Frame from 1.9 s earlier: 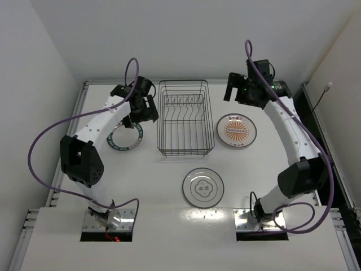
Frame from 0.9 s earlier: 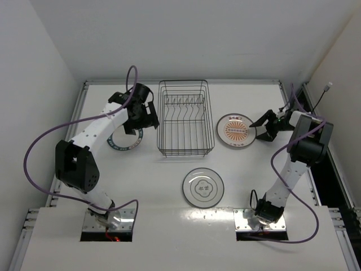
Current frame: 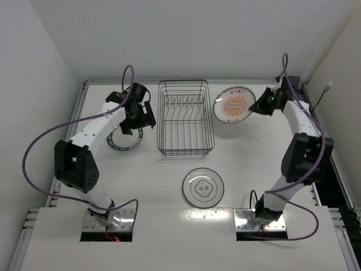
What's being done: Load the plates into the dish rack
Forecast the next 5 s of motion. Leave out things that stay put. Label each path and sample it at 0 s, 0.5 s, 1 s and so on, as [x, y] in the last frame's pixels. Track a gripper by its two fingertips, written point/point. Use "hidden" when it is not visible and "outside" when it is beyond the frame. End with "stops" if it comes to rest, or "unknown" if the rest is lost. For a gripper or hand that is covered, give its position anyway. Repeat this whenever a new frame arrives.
orange sunburst plate: [234, 104] [221, 85] [207, 91] [212, 90] [210, 94] [205, 97] [201, 100] stops
robot's left gripper: [135, 133]/[152, 127] [132, 134]/[149, 128] [132, 134]/[149, 128] [131, 135]/[149, 129] [130, 136]/[148, 130] [130, 136]/[147, 130] [131, 136]/[148, 130] [130, 139]/[148, 133] [132, 140]/[149, 134] [132, 144]/[149, 138] [130, 145]/[147, 139]
robot's right gripper: [250, 109]/[250, 109] [235, 87]/[235, 87] [219, 90]/[219, 90] [223, 87]/[223, 87] [223, 90]/[223, 90] [210, 94]/[211, 94] [203, 100]/[205, 100] [196, 106]/[208, 105] [218, 131]/[236, 133] [215, 189]/[226, 195] [211, 192]/[212, 193]

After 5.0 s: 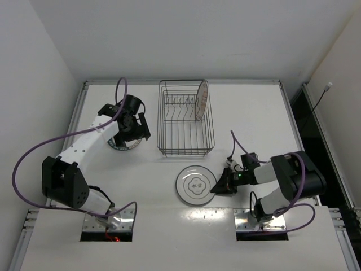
white plate with black flower outline: [196, 185] [212, 159] [223, 107] [204, 91] [200, 93] [196, 99] stops
green-rimmed plate: [125, 135] [125, 135] [125, 135] [125, 135] [125, 135] [125, 135] [125, 135] [125, 135] [125, 135] [126, 131] [127, 111]
robot's left gripper: [129, 145]/[147, 139] [126, 143]/[144, 137] [124, 143]/[142, 137] [119, 145]/[137, 138] [111, 147]/[130, 141] [111, 148]/[130, 142] [112, 148]/[131, 146] [113, 156]/[126, 144] [122, 157]/[125, 144] [125, 146]/[125, 146] [117, 127]/[117, 127]
robot's right gripper: [212, 192]/[212, 192] [228, 162]/[228, 162] [239, 113]/[239, 113] [212, 91]/[212, 91] [208, 92]/[208, 92] [197, 103]/[200, 103] [187, 94]/[208, 95] [196, 106]/[216, 105] [193, 113]/[212, 111] [196, 117]/[215, 114] [188, 121]/[204, 120]

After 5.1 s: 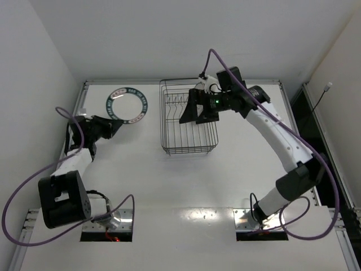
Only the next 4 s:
green-rimmed plate: [127, 106] [159, 101] [168, 108] [176, 103] [191, 85] [205, 91] [196, 97] [195, 99] [196, 101]
robot's left gripper: [124, 121]/[124, 121] [152, 118]/[152, 118] [157, 127]/[157, 127] [162, 135]/[167, 125] [143, 144]/[153, 133] [136, 148]/[147, 138] [135, 151]/[147, 141] [133, 145]/[146, 136] [130, 137]/[143, 128]
robot's right gripper: [181, 121]/[195, 122] [180, 110]/[191, 116] [181, 106]/[185, 109] [185, 105]/[185, 105] [212, 72]/[212, 72] [212, 86]/[212, 86] [203, 89]/[203, 89] [199, 99]/[201, 99] [194, 97]/[214, 97]

